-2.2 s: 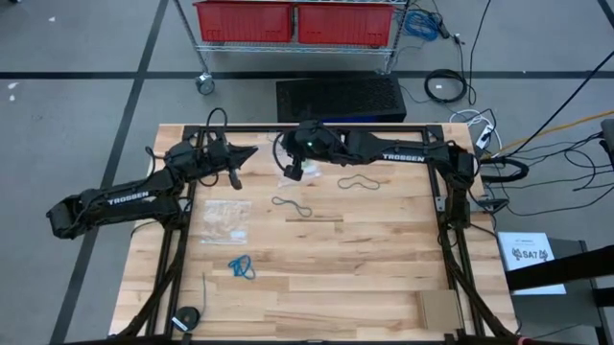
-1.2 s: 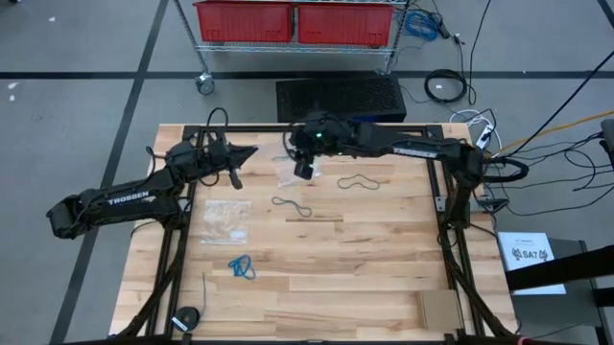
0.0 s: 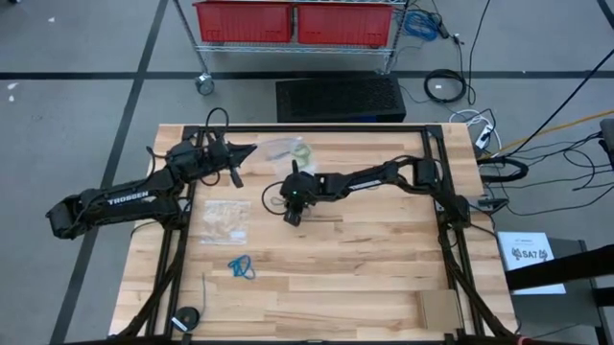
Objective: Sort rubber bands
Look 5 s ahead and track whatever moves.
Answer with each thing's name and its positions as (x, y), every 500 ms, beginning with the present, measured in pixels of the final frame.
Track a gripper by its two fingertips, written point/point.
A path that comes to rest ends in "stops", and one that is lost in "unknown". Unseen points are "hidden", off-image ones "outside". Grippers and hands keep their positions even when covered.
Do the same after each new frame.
gray rubber band: (292, 206) (291, 205) (279, 191) (278, 159) (275, 138) (274, 142) hidden hidden hidden (283, 155) (283, 156)
robot's right gripper: (287, 208)/(289, 203) (288, 204)/(288, 204) (278, 187)/(278, 187) (274, 141)/(274, 141) (275, 118)/(275, 118) (272, 121)/(272, 121) (278, 138)/(278, 138) (280, 146)/(280, 146) (278, 148)/(280, 145) (276, 139)/(278, 131) (321, 168)/(321, 164)

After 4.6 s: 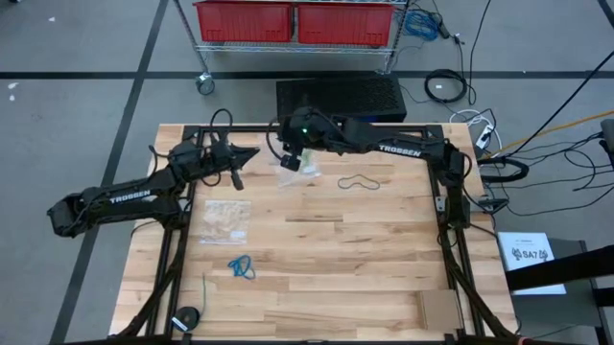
gray rubber band: (359, 182) (359, 182) (359, 182) (359, 182) (357, 182) (355, 183) hidden (279, 149) (276, 146) (275, 147) (275, 151)
robot's right gripper: (278, 138)/(281, 130) (331, 178)/(331, 173) (355, 187)/(357, 178) (356, 181)/(360, 171) (354, 189)/(356, 185) (347, 196)/(347, 196) (308, 191)/(308, 191) (283, 146)/(283, 146) (280, 133)/(280, 133) (278, 137)/(278, 137) (279, 144)/(279, 144)

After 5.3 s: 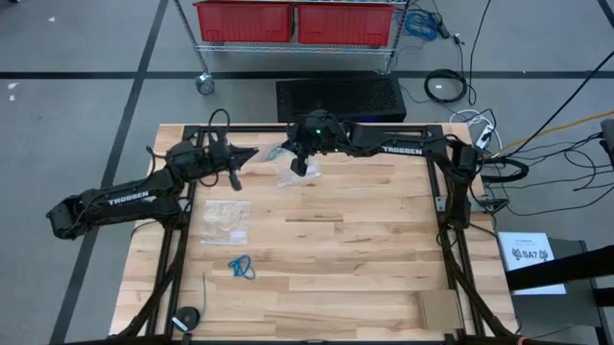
gray rubber band: (280, 157) (285, 162) (290, 169) (290, 172) (290, 173) hidden hidden hidden hidden hidden hidden
gray rubber band: (277, 152) (285, 158) (290, 167) (291, 170) (291, 172) hidden hidden hidden hidden hidden hidden
robot's right gripper: (282, 146)/(282, 146) (283, 150)/(285, 145) (286, 135)/(288, 128) (300, 178)/(303, 170) (287, 177)/(294, 169) (288, 168)/(289, 167) (288, 164)/(288, 164) (283, 146)/(283, 146) (282, 149)/(282, 149) (280, 151)/(280, 151) (275, 159)/(278, 153)

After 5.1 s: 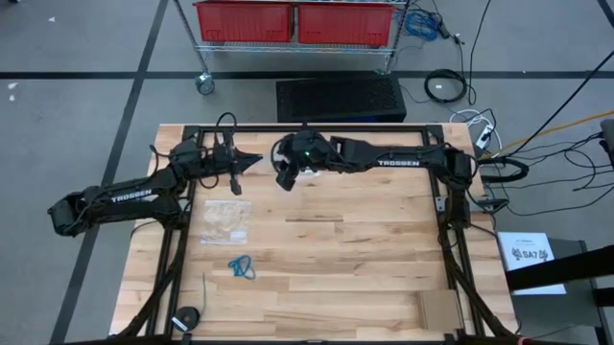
gray rubber band: hidden hidden (293, 167) (290, 171) (284, 177) (279, 184) stops
gray rubber band: hidden hidden (294, 167) (291, 171) (286, 177) (282, 184) stops
clear zip bag: (287, 165) (286, 165) (287, 166) (283, 171) (277, 181) (271, 190) stops
empty clear zip bag: (225, 222) (225, 222) (225, 222) (225, 222) (225, 222) (225, 222) (238, 227) (252, 231) (276, 231) (299, 230) (318, 230)
blue rubber band: (244, 267) (244, 267) (244, 267) (244, 267) (244, 267) (244, 267) (244, 267) (245, 267) (254, 265) (263, 264) (270, 263)
robot's left gripper: (262, 156)/(262, 156) (262, 156)/(262, 156) (262, 155)/(262, 155) (267, 161)/(267, 161) (266, 156)/(268, 163) (250, 151)/(254, 161) (245, 157)/(247, 160) (247, 161)/(247, 161) (247, 161)/(247, 162) (247, 163)/(248, 164) (255, 171)/(255, 171)
robot's right gripper: (273, 161)/(277, 153) (276, 167)/(282, 159) (277, 178)/(281, 168) (321, 190)/(323, 183) (300, 206)/(301, 198) (267, 210)/(267, 204) (241, 224)/(241, 224) (280, 243)/(280, 243) (330, 237)/(330, 237) (346, 234)/(346, 234) (311, 250)/(313, 241)

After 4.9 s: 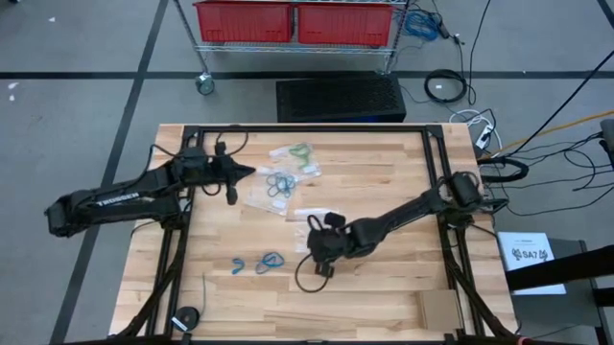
empty clear zip bag: (318, 230) (317, 228) (317, 223) (303, 196) (297, 194) (296, 194) (295, 194) stops
robot's left gripper: (254, 170)/(254, 170) (256, 173)/(256, 173) (263, 180)/(263, 181) (281, 197)/(278, 206) (286, 191)/(285, 201) (292, 196)/(290, 205) (291, 199)/(291, 200) (291, 198)/(291, 198) (291, 196)/(291, 196) (290, 190)/(290, 190) (288, 184)/(288, 184)
robot's right gripper: (315, 249)/(316, 242) (307, 253)/(309, 245) (309, 238)/(309, 238) (307, 205)/(307, 205) (302, 203)/(302, 203) (300, 202)/(300, 202) (300, 202)/(300, 202) (292, 200)/(294, 193) (291, 197)/(291, 195) (300, 200)/(300, 200) (317, 211)/(317, 211)

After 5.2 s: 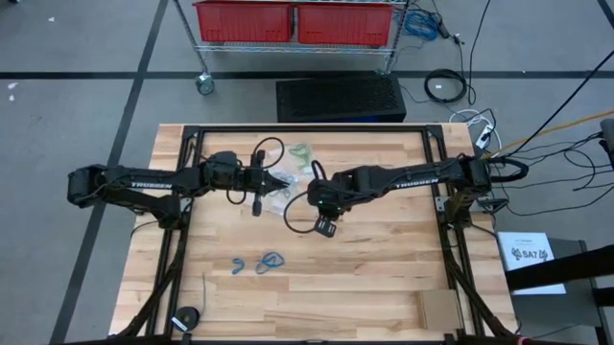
robot's right gripper: (322, 213)/(322, 212) (314, 197)/(315, 193) (307, 196)/(307, 196) (308, 198)/(308, 198) (306, 194)/(306, 194) (301, 196)/(301, 196) (291, 198)/(295, 189) (294, 197)/(294, 196) (286, 193)/(288, 190) (291, 203)/(297, 188) (300, 205)/(305, 189)

